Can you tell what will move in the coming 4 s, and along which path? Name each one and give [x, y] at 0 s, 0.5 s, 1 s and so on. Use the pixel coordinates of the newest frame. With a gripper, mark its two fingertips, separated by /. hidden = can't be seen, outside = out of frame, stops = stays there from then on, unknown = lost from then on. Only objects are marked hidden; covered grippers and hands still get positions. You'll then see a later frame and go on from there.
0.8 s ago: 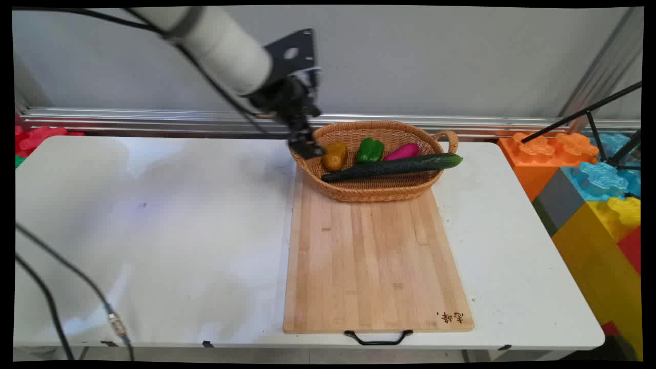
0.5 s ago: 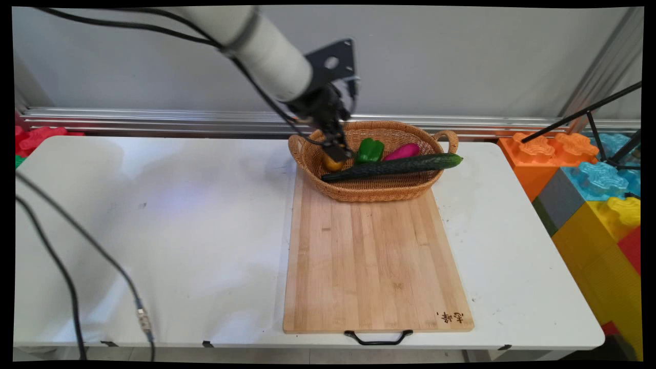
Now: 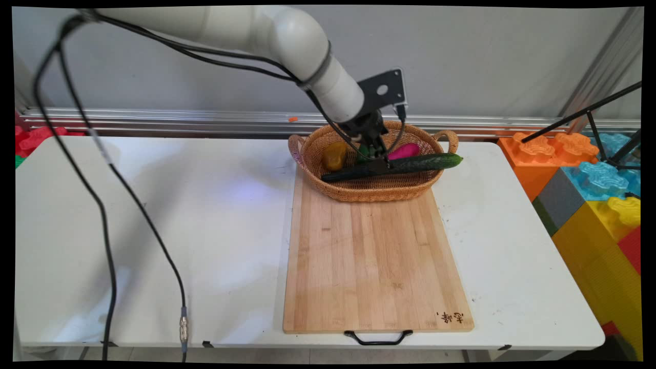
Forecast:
long green cucumber: [393, 167] [394, 165] [396, 162] [403, 154] [413, 144] [407, 163] [401, 183] [392, 202] [378, 219]
black robot gripper: [378, 171]/[380, 157] [385, 174]/[385, 158] [392, 177]/[389, 158] [400, 173]/[396, 152] [407, 163]/[402, 144] [402, 183]/[398, 163] [397, 203]/[394, 182] [391, 220]/[388, 199] [383, 234]/[382, 214]

